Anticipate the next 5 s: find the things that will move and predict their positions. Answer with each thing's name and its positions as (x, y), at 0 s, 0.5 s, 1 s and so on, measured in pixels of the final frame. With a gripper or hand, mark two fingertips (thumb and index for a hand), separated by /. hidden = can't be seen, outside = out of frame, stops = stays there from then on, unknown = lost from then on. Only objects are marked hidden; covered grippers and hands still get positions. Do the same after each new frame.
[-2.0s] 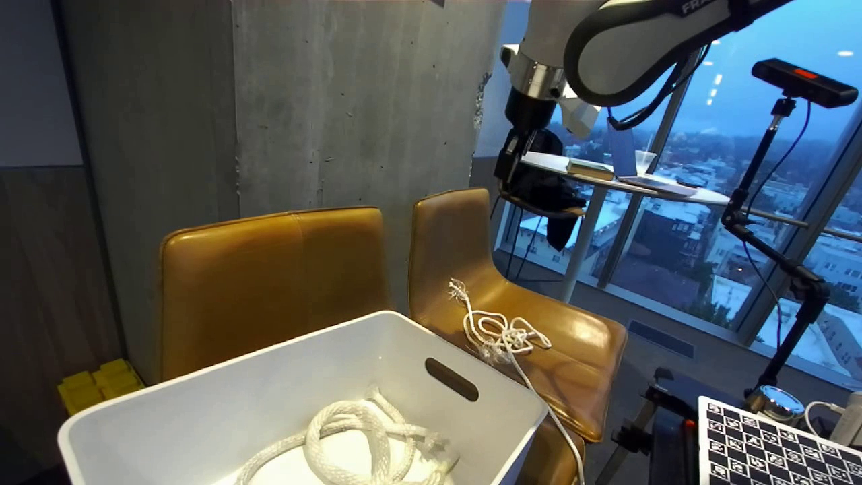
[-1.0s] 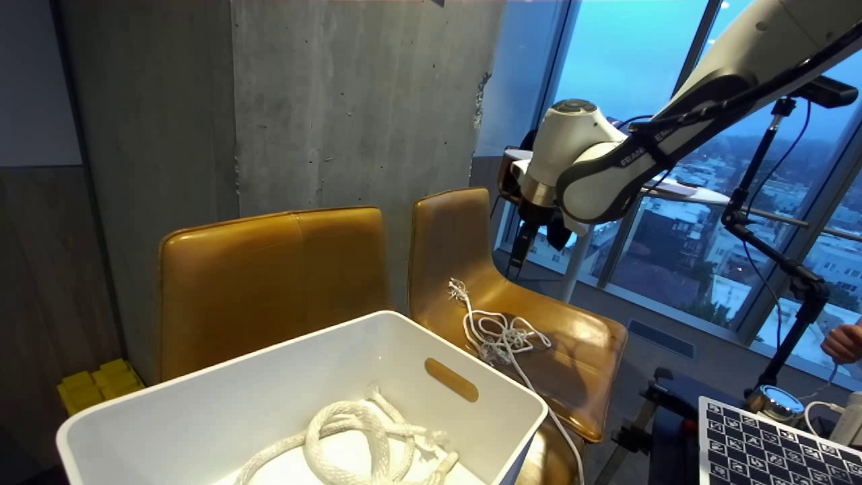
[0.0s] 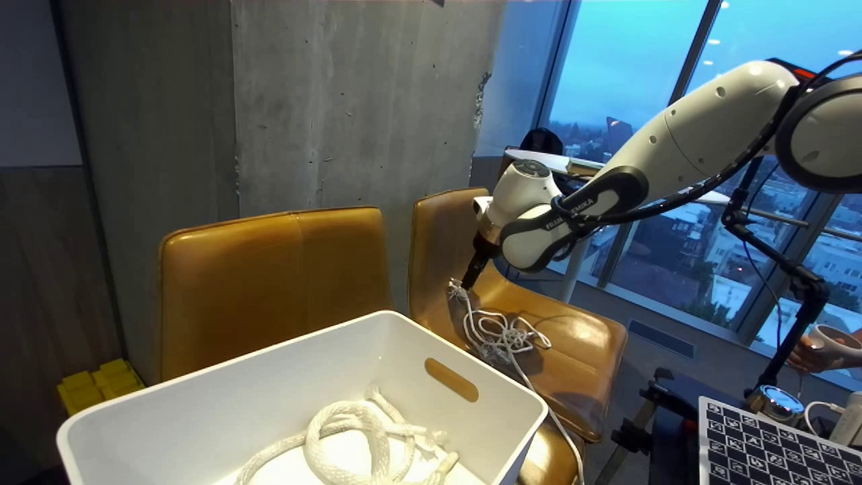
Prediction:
short frayed white rope: (466, 309) (466, 309) (467, 309) (473, 306) (475, 286) (482, 271) (489, 256) (498, 251) (554, 259) (686, 282) (708, 279)
human hand: (820, 337)/(795, 350) (819, 343)/(793, 357) (820, 346)/(794, 360) (832, 339)/(812, 346) outside outside outside outside outside outside outside
gripper: (477, 264)/(465, 287) (474, 279)/(461, 298) (476, 297)/(469, 308) (474, 303)/(474, 304) (471, 269)/(470, 269) (487, 244)/(486, 244) (489, 216)/(489, 217) (490, 189)/(490, 190) (518, 158)/(518, 158) outside (639, 186)/(640, 187)

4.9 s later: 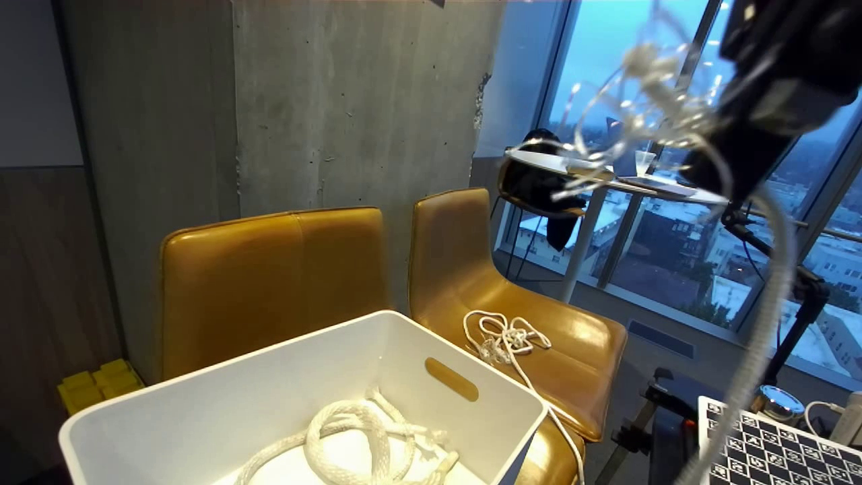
short frayed white rope: (757, 290) (574, 248) (505, 273) (401, 426) stops
human hand: outside outside outside outside outside outside outside outside (850, 322)/(828, 333) (840, 323)/(814, 339) (827, 334)/(803, 348)
gripper: (698, 182)/(700, 184) (563, 180)/(563, 181) (496, 218)/(495, 219) (499, 228)/(487, 246) (575, 245)/(566, 275) (620, 264)/(617, 291) (629, 259)/(627, 283) (602, 239)/(601, 259) (564, 245)/(563, 265) (538, 266)/(537, 286) (525, 277)/(523, 297)

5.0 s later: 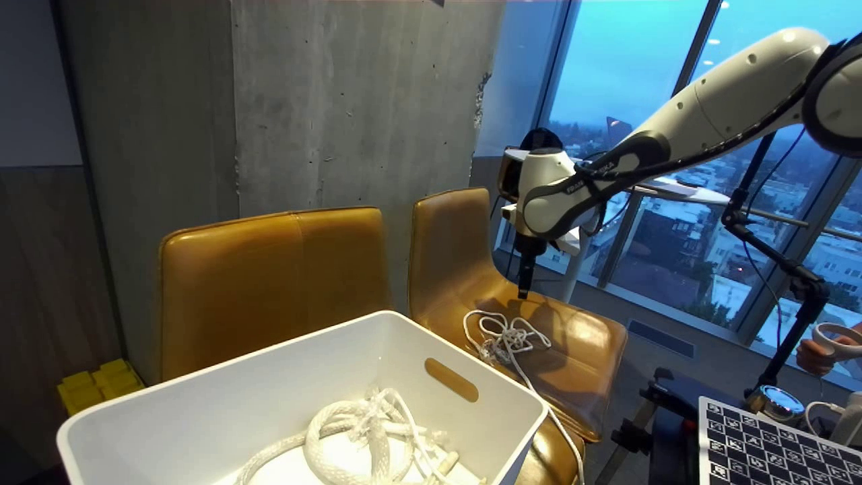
white rope with two frayed ends: (486, 335) (486, 335) (486, 335) (487, 333) (488, 326) (482, 297) (471, 253) (461, 209) (453, 205) (452, 273) (460, 381)
human hand: (827, 334)/(803, 348) (830, 344)/(802, 358) (841, 354)/(816, 367) (853, 352)/(837, 365) outside outside outside outside outside outside outside
gripper: (525, 277)/(523, 297) (506, 290)/(503, 309) (496, 309)/(493, 326) (497, 311)/(496, 316) (505, 311)/(504, 313) (502, 271)/(502, 274) (491, 207)/(491, 210) (488, 138)/(488, 140) (501, 50)/(502, 52) (507, 89)/(509, 91) (514, 138)/(518, 145)

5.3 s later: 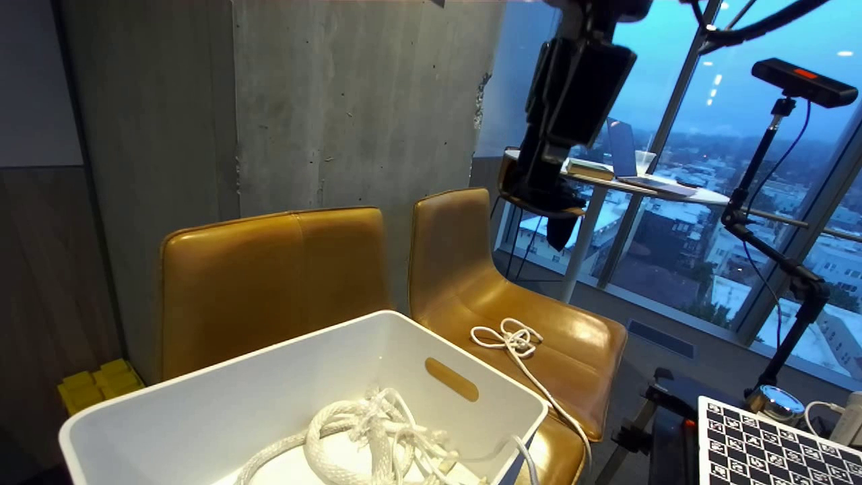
long knotted white cord: (524, 357) (524, 357) (524, 357) (524, 357) (524, 357) (524, 357) (524, 358) (533, 362) (551, 349) (527, 260) (504, 170)
human hand: outside outside outside (860, 349)/(856, 360) (859, 355)/(847, 368) (857, 361)/(838, 375) (861, 366)/(849, 379) outside outside outside outside
gripper: (527, 168)/(537, 187) (591, 224)/(607, 250) (611, 256)/(624, 278) (577, 294)/(589, 318) (539, 310)/(551, 336) (519, 321)/(530, 347) (512, 334)/(521, 357) (530, 342)/(533, 350) (558, 317)/(560, 320) (540, 242)/(541, 245) (524, 141)/(526, 144)

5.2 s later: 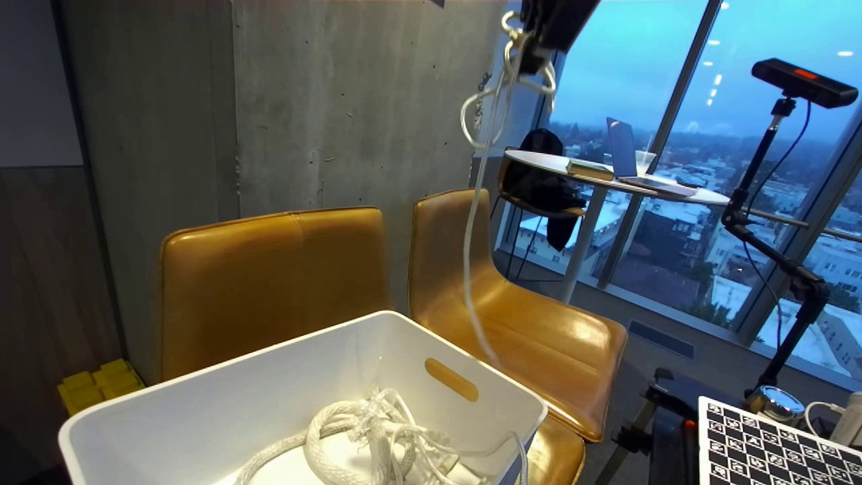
long knotted white cord: (494, 135) (449, 13) (453, 15) (420, 41) (413, 179) (404, 434) stops
gripper: (523, 73)/(525, 76) outside outside outside (453, 27)/(458, 30) (447, 62)/(471, 77) (499, 176)/(556, 215) (548, 300)/(626, 352) (529, 383)/(610, 432) (507, 446)/outside (501, 464)/outside

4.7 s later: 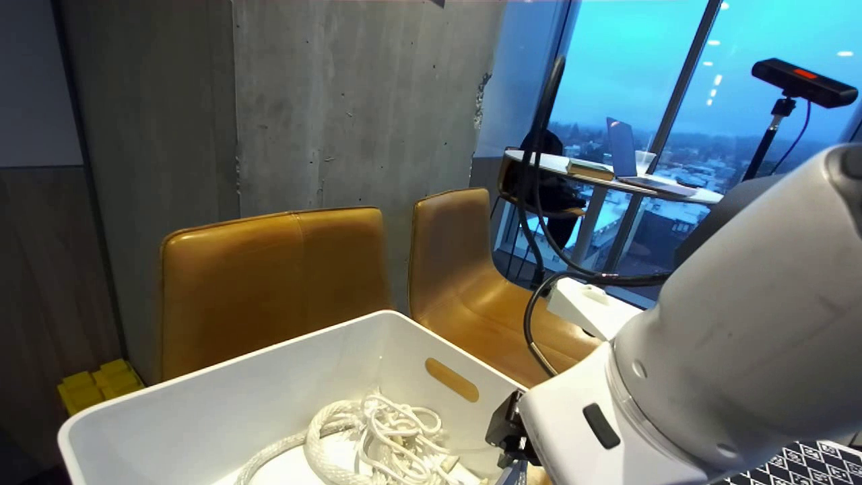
short frayed white rope: (403, 430) (408, 431) (408, 431) (408, 431) (406, 430) (397, 432) (385, 432) (377, 424) stops
white rope with two frayed ends: (465, 453) (473, 457) (473, 457) (473, 457) (469, 456) (463, 457) (456, 454) (446, 439) (426, 428) (409, 453) (409, 453)
long knotted white cord: (404, 434) (411, 435) (411, 435) (411, 435) (408, 434) (399, 436) (387, 434) (381, 427) stops
white plastic bin: (307, 424) (318, 426) (318, 426) (318, 426) (314, 425) (300, 429) (286, 432) (277, 430) stops
thick coiled white rope: (350, 450) (356, 450) (356, 450) (356, 450) (353, 450) (344, 454) (334, 455) (329, 449) stops
gripper: (503, 457)/outside (499, 464)/outside (486, 447)/outside (476, 425)/(549, 467) (495, 442)/(525, 459) (509, 449)/(517, 454) (504, 438)/(511, 443) (488, 394)/(495, 399) (459, 340)/(465, 346) (423, 292)/(448, 323) (486, 282)/(538, 346)

